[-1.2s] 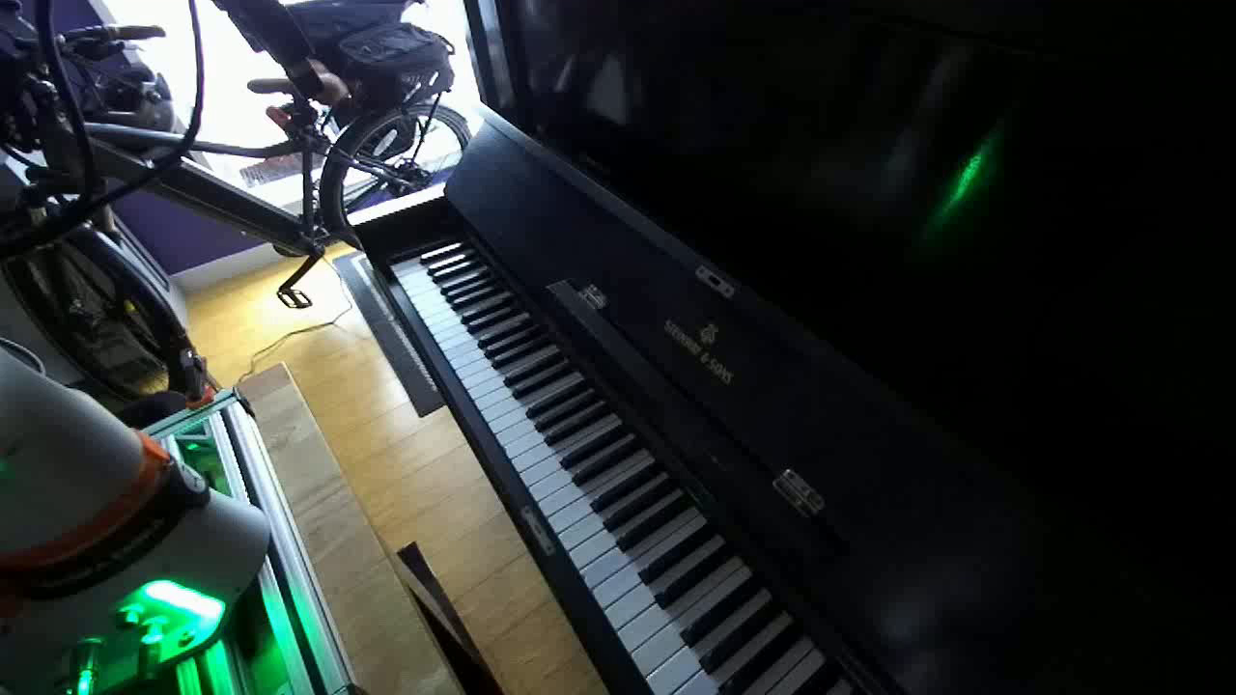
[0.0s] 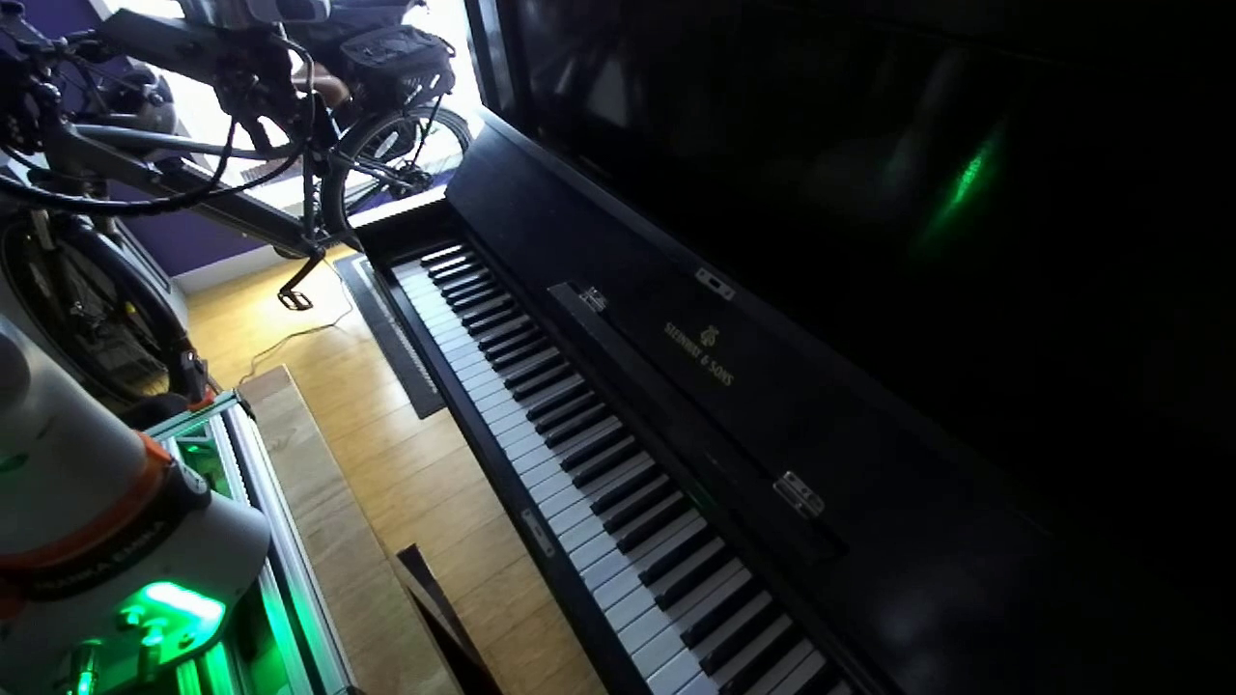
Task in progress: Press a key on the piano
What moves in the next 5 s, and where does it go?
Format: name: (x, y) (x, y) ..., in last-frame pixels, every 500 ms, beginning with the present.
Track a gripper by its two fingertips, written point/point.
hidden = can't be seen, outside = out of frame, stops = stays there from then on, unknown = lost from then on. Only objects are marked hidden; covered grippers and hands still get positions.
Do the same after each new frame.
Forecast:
gripper: (322, 172)/(268, 152) (333, 170)/(280, 152) (352, 181)/(300, 164) (411, 214)/(364, 203) (433, 240)/(412, 235) (442, 254)/(442, 254) (444, 270)/(444, 270) (447, 276)/(447, 276) (452, 279)/(452, 279) stops

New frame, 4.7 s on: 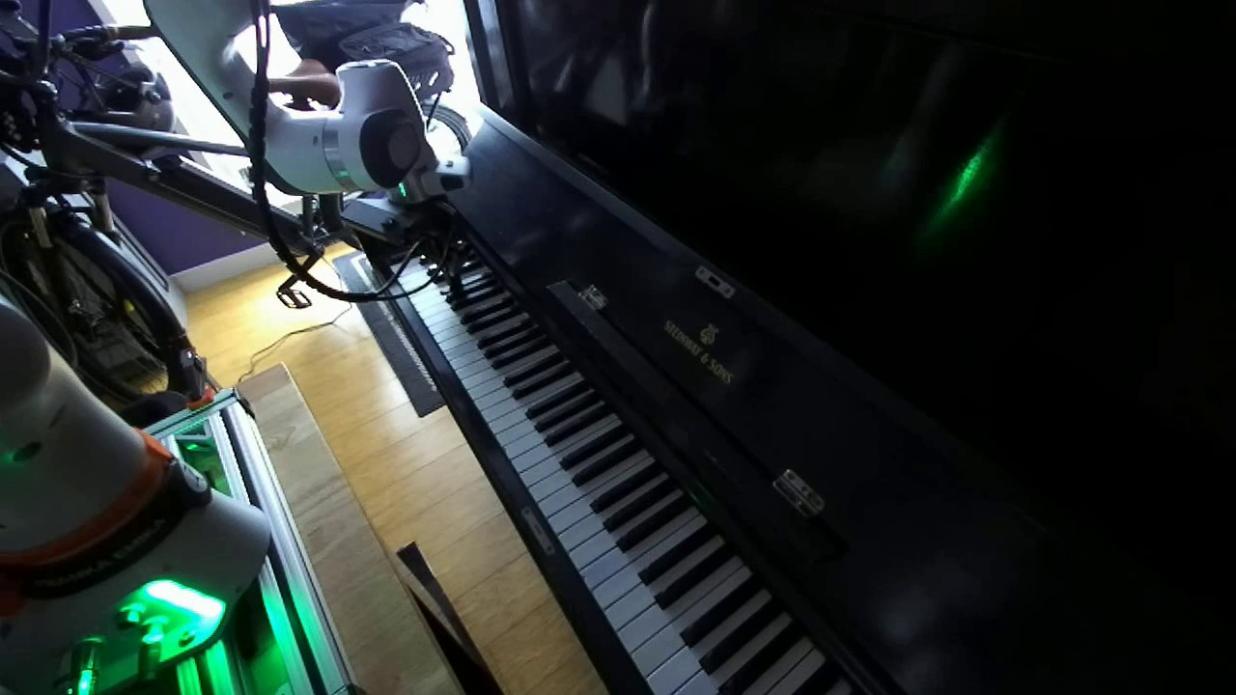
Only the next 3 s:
gripper: (454, 283)/(454, 283) (455, 283)/(454, 283) (454, 270)/(452, 269) (444, 249)/(422, 241) (427, 211)/(386, 198) (401, 175)/(353, 163) (385, 146)/(334, 136)

